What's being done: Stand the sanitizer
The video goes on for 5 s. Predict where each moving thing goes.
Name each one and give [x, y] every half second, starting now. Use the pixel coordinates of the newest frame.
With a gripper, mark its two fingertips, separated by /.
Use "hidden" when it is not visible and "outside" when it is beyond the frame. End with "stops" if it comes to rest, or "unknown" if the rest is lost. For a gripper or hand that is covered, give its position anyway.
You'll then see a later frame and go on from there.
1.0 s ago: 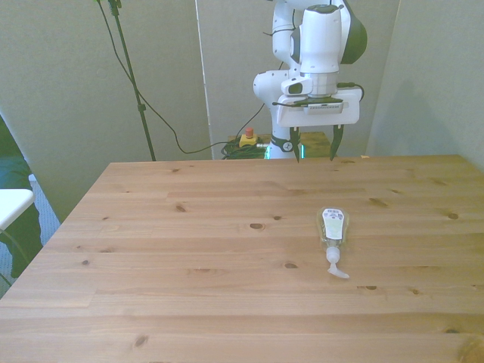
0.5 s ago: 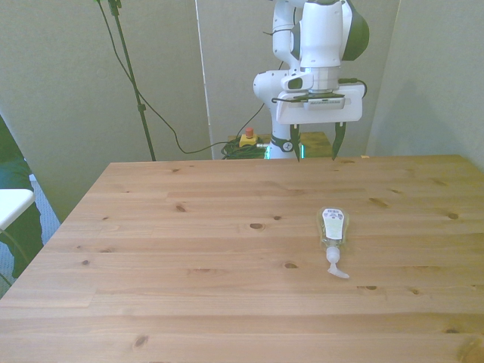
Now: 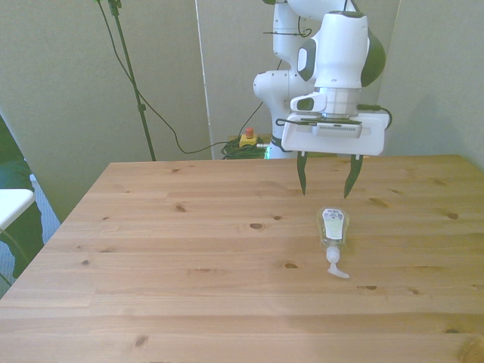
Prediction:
clear sanitizer pump bottle: [334, 236] [334, 236] [334, 236] [334, 236] [328, 235] [329, 229] [331, 222] [333, 216] [325, 227] [319, 244] [318, 250]
white robot gripper with dark fingers: [304, 195]/[345, 199] [310, 234]/[355, 240] [306, 256]/[350, 264] [303, 263]/[346, 271] [303, 265]/[329, 269] [311, 254]/[330, 256] [321, 239]/[335, 239] [327, 206]/[340, 208] [317, 204]/[332, 209] [311, 219]/[324, 225] [308, 226]/[326, 233]

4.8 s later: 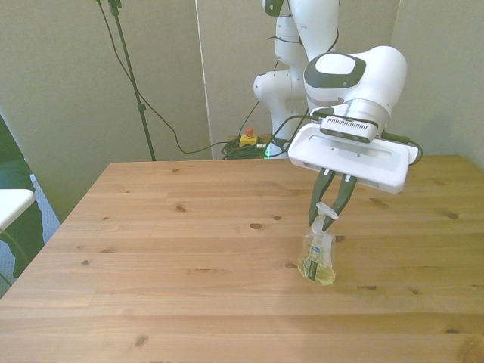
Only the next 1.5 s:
white robot gripper with dark fingers: [310, 226]/[323, 231] [305, 225]/[330, 234] [317, 218]/[352, 226] [326, 213]/[370, 220]

